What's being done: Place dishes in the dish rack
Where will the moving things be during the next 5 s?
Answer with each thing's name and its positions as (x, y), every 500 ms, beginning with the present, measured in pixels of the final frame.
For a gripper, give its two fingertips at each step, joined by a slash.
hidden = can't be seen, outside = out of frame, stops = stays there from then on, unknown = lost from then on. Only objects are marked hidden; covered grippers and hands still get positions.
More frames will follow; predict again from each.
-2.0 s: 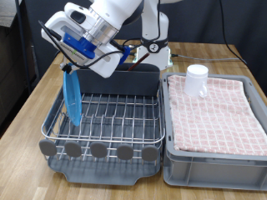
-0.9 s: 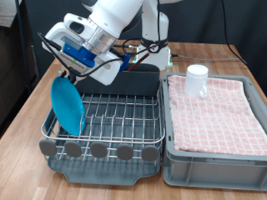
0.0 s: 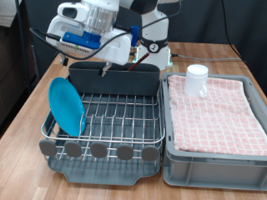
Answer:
gripper: (67, 67)/(97, 76) (73, 42)/(107, 49) (106, 30)/(140, 36) (121, 30)/(154, 35) (151, 35)/(182, 36) (173, 38)/(202, 36) (187, 33)/(216, 32) (198, 25)/(226, 26) (200, 40)/(226, 40) (207, 63)/(232, 61) (207, 78)/(231, 76)

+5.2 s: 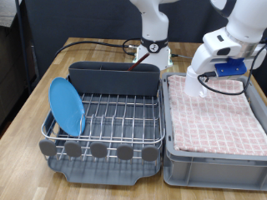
white mug: (196, 81) (196, 81) (196, 81) (196, 81) (196, 81) (198, 80) (199, 73) (197, 67) (191, 70) (185, 75) (178, 82)
gripper: (206, 80)/(230, 78) (198, 86)/(221, 83) (191, 90)/(215, 86) (190, 91)/(214, 87) (194, 92)/(210, 89) (202, 91)/(204, 91) (207, 81)/(209, 80) (201, 75)/(204, 75) (195, 78)/(198, 78) (187, 84)/(190, 84) (181, 89)/(184, 90)

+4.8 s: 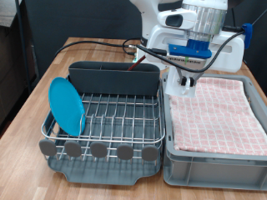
white mug: (181, 79) (174, 87) (165, 97) (160, 111) (157, 123) (153, 136) (150, 150) (149, 162) stops
gripper: (184, 87)/(187, 87) (175, 95)/(178, 95) (167, 105)/(170, 106) (161, 119)/(164, 119) (156, 132)/(160, 132) (153, 145)/(156, 145) (149, 157)/(153, 157) (148, 162)/(153, 162) (142, 158)/(170, 157) (136, 144)/(175, 145) (133, 120)/(173, 122)

